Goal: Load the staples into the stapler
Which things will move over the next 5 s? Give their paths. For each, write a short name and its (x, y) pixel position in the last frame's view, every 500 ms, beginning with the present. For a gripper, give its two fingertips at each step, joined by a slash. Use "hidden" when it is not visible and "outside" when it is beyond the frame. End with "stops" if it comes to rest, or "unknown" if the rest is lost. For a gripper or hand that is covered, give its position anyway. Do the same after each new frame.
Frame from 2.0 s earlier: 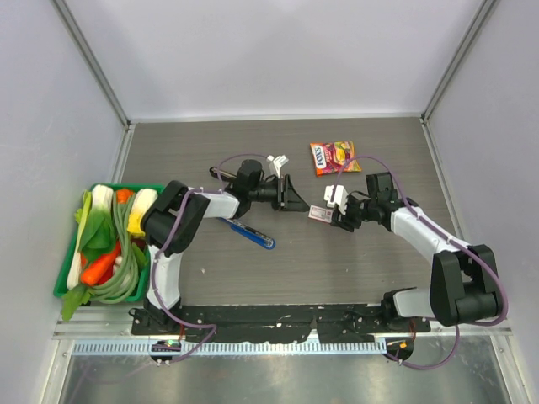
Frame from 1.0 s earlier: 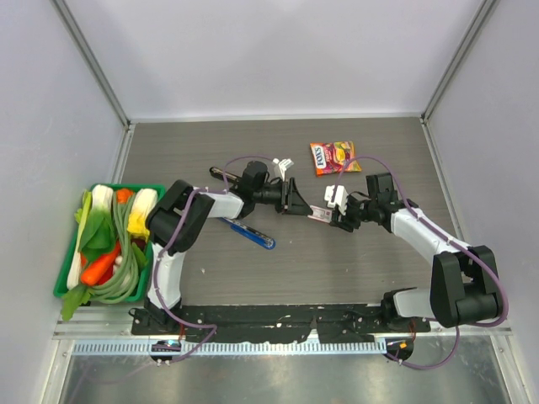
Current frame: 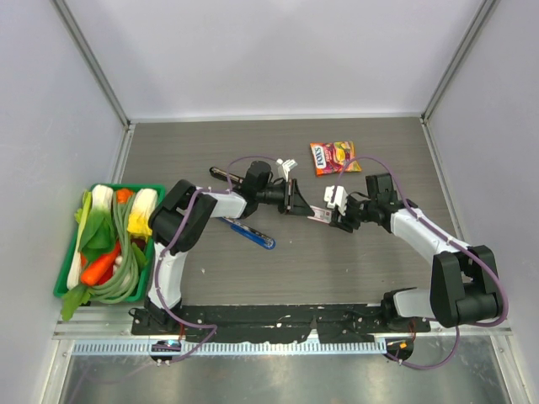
robot's left gripper: (313, 214)/(315, 214) (310, 211)/(311, 211) (303, 208)/(311, 205) (311, 213)/(317, 211) (308, 209)/(313, 206) (309, 209)/(314, 207) (312, 211)/(317, 209) (314, 212)/(317, 211) (315, 212)/(316, 211) (313, 213)/(313, 213) (309, 211)/(309, 211)

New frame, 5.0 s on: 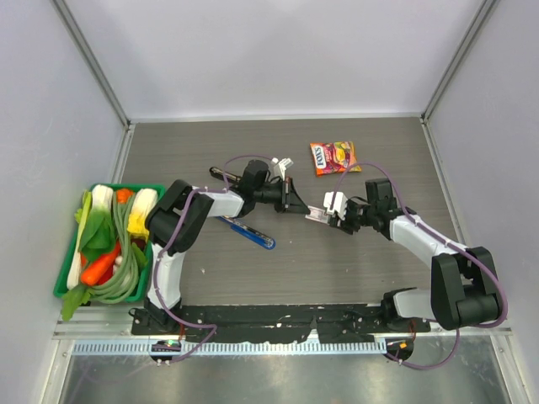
red and white staple box: (318, 215) (320, 213) (325, 221) (329, 229) (329, 229) (328, 230) (328, 230) (327, 235) (327, 234) (328, 231) (329, 229)
robot's left gripper: (309, 211)/(309, 211) (308, 208)/(308, 208) (310, 215)/(311, 215) (308, 211)/(318, 210) (306, 212)/(314, 228) (308, 215)/(312, 237) (310, 218)/(315, 238) (318, 216)/(320, 237) (318, 225)/(319, 242) (319, 227)/(320, 237) (319, 227)/(320, 236)
robot's right gripper: (332, 224)/(334, 213) (336, 223)/(339, 212) (340, 228)/(343, 217) (347, 237)/(348, 227) (345, 235)/(346, 225) (346, 236)/(346, 226) (345, 235)/(345, 225) (344, 240)/(343, 230) (343, 239)/(342, 229) stops

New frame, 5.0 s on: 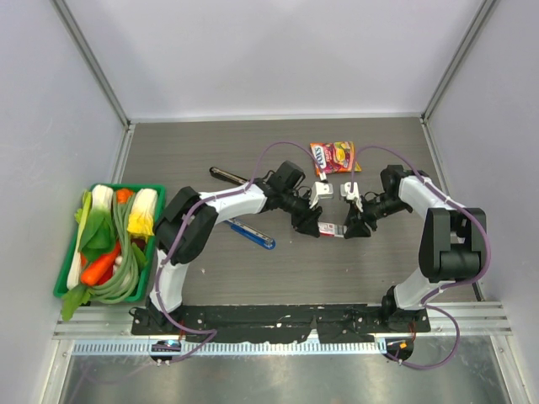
robot's left gripper: (319, 227)/(320, 236) (320, 227)/(321, 234) (318, 226)/(319, 235) (317, 223)/(319, 238) (315, 222)/(320, 239) (319, 223)/(324, 239) (327, 222)/(332, 239) (328, 229)/(333, 244) (328, 233)/(331, 242) stops

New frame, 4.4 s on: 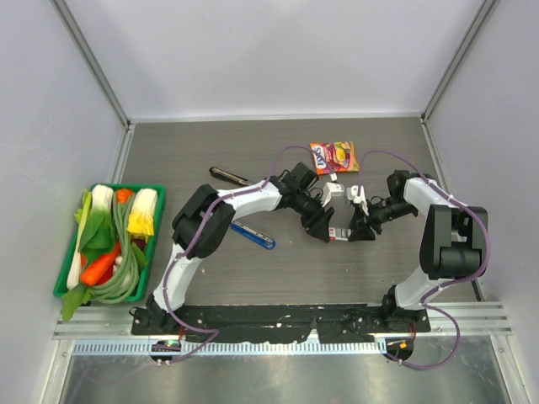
robot's left gripper: (327, 233)/(330, 241) (325, 233)/(327, 241) (322, 231)/(324, 240) (318, 224)/(324, 242) (292, 199)/(302, 218) (250, 193)/(263, 212) (207, 193)/(227, 213) (199, 209)/(219, 228) stops
robot's right gripper: (349, 239)/(348, 229) (349, 239)/(348, 229) (351, 239)/(350, 229) (355, 236)/(355, 227) (357, 234)/(359, 221) (357, 224)/(362, 211) (352, 205)/(356, 197) (350, 214)/(354, 209) (351, 219)/(354, 215) stops

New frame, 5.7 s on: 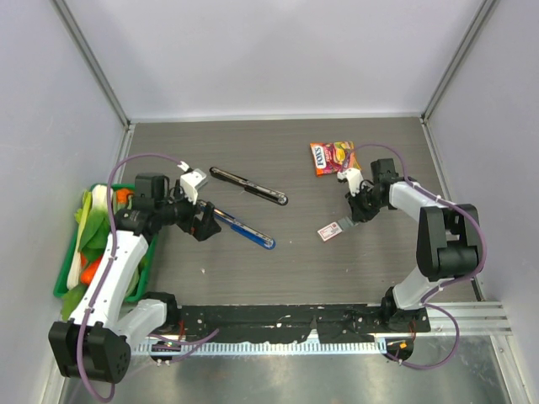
robot's left gripper: (201, 211)/(221, 227) (201, 212)/(221, 228) (203, 212)/(222, 229) (215, 208)/(229, 230) stops
robot's right gripper: (354, 220)/(355, 219) (355, 219)/(355, 219) (353, 217)/(353, 217) (351, 206)/(351, 205) (355, 217)/(357, 215) stops

